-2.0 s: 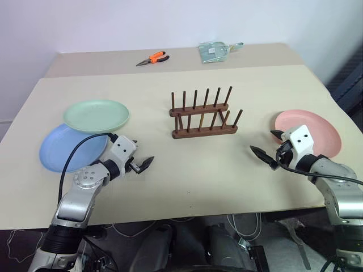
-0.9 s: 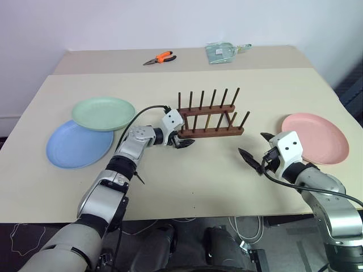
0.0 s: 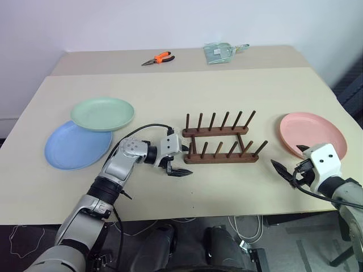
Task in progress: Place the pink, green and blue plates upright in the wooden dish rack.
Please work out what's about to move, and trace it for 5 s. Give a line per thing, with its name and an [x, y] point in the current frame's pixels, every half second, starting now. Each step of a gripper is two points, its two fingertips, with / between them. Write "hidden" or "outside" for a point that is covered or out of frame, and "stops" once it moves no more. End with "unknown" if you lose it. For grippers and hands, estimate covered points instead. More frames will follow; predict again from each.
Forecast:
wooden dish rack: [222, 142] [220, 142] [217, 124] [216, 118] [217, 117] stops
pink plate: [314, 138] [311, 137] [309, 135] [309, 135] [312, 135] [306, 70] [275, 60] [258, 84] [252, 94] [254, 95] [255, 95]
left gripper: [190, 149]/[193, 173] [178, 171]/[179, 173] [193, 144]/[195, 146] [189, 143]/[191, 145] [198, 145]/[200, 146] [199, 148]/[200, 150] [197, 150]/[198, 153] [196, 151]/[199, 155] [162, 125]/[175, 138] [60, 96]/[78, 92] [87, 119]/[89, 124]
right gripper: [271, 159]/[296, 146] [256, 169]/[258, 167] [241, 143]/[243, 141] [257, 145]/[270, 136] [284, 148]/[291, 140] [288, 85]/[302, 83] [273, 66]/[286, 64] [266, 73]/[277, 70] [267, 81]/[285, 68] [199, 134]/[212, 104] [200, 137]/[212, 108]

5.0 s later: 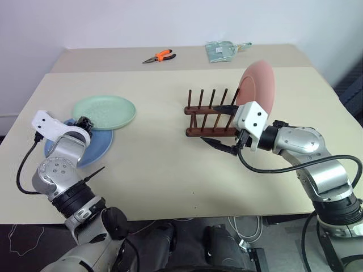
pink plate: [255, 95] [255, 95] [252, 95] [248, 94] stops
green plate: [104, 113] [123, 80] [168, 75] [191, 73] [216, 68] [223, 75] [222, 91] [222, 95] [222, 95] [223, 96] [220, 95]
blue plate: [79, 143] [79, 143] [76, 144] [73, 145] [73, 145] [73, 145] [73, 145] [73, 145] [74, 145] [77, 142] [125, 87]
left gripper: [87, 119]/[89, 124] [92, 87]/[94, 91] [116, 64]/[126, 66] [115, 48]/[135, 48] [143, 105]/[155, 113] [152, 118]/[164, 129] [151, 118]/[167, 133] [122, 125]/[137, 140] [77, 139]/[84, 148] [52, 150]/[55, 154] [91, 77]/[93, 80]
right gripper: [200, 137]/[212, 108] [196, 134]/[208, 102] [189, 119]/[193, 98] [196, 106]/[195, 102] [211, 89]/[221, 88] [217, 86]/[229, 84] [215, 89]/[234, 84] [204, 102]/[221, 85] [184, 120]/[197, 92] [176, 129]/[187, 97] [170, 131]/[177, 98]

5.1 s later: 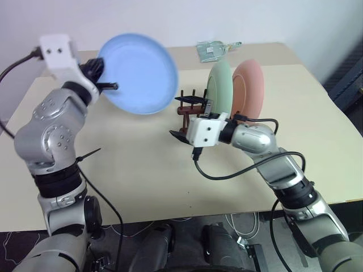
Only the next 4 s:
blue plate: [137, 74] [164, 73] [176, 71] [195, 62] [199, 76] [197, 87] [191, 95] [193, 96] [195, 97]
left gripper: [102, 58]/[103, 62] [131, 53]/[133, 56] [67, 53]/[92, 54] [115, 114]/[133, 121] [125, 122]/[142, 129] [132, 124]/[148, 133] [135, 125]/[151, 134] [135, 127]/[150, 136] [128, 134]/[142, 144]
right gripper: [169, 131]/[174, 98] [175, 112]/[174, 100] [180, 100]/[182, 96] [188, 86]/[200, 86] [191, 91]/[203, 91] [189, 94]/[205, 91] [182, 97]/[206, 84] [202, 113]/[224, 85] [264, 146]/[285, 128]

